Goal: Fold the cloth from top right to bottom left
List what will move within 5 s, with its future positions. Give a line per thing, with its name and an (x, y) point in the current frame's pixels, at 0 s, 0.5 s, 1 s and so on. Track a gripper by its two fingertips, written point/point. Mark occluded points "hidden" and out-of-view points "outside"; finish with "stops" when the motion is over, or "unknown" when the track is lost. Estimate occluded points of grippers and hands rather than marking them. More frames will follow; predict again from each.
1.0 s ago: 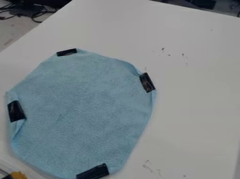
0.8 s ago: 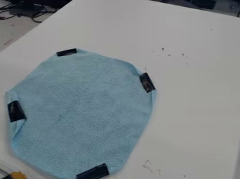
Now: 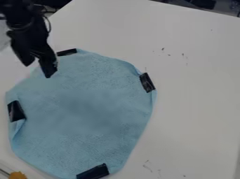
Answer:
light blue cloth with black tape: (79, 111) (79, 111) (79, 111) (79, 111) (79, 111) (80, 111) (81, 111) (76, 111) (66, 113) (54, 117) (47, 120)
black robot gripper: (28, 65)/(48, 77) (78, 50)/(93, 62) (97, 55)/(114, 68) (122, 61)/(139, 75) (130, 71)/(146, 83) (134, 78)/(146, 86) (138, 81)/(144, 85) (120, 65)/(125, 69) (83, 59)/(88, 62) (33, 83)/(39, 85) (9, 102)/(15, 104)

